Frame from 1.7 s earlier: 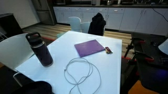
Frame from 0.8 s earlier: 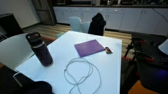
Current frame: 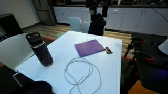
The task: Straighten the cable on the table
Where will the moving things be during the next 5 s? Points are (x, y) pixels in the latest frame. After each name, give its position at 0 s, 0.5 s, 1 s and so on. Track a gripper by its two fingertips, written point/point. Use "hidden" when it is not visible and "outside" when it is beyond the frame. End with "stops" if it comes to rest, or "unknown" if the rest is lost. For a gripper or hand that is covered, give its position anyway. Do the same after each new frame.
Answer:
gripper: (103, 18)/(93, 21) (105, 20)/(95, 24) (95, 36)/(84, 38) (91, 59)/(77, 60) (84, 73)/(69, 74) (85, 73)/(70, 73) (88, 76)/(73, 76) (87, 80)/(75, 79) (82, 82)/(79, 81) (81, 81)/(80, 81) (77, 63)/(77, 63)

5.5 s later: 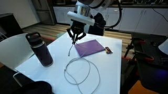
grey cable: (81, 69) (80, 65) (80, 61) (78, 56) (78, 55) (77, 54) (77, 54) (77, 56) (77, 57) (77, 59) (77, 59)
gripper: (74, 44)/(73, 44) (74, 41)/(74, 41) (70, 25)/(70, 24) (70, 13)/(69, 13) (71, 13)/(71, 13) (74, 13)/(74, 13) (72, 18)/(72, 17) (71, 25)/(70, 24) (69, 23)/(65, 19) (67, 21)/(61, 17) (70, 26)/(62, 22)

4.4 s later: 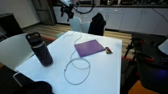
gripper: (68, 21)/(62, 17) (69, 24)/(61, 20) (75, 28)/(65, 25) (75, 33)/(65, 30) (72, 51)/(60, 49) (73, 64)/(61, 63) (73, 66)/(61, 66) (73, 67)/(61, 67) (72, 68)/(63, 68) (71, 69)/(65, 69) (67, 70)/(67, 70)

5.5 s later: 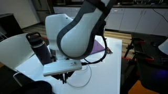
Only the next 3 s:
grey cable: (77, 61) (77, 65) hidden hidden hidden hidden (83, 69)
gripper: (65, 82)/(64, 82) outside outside outside outside outside (70, 77)/outside

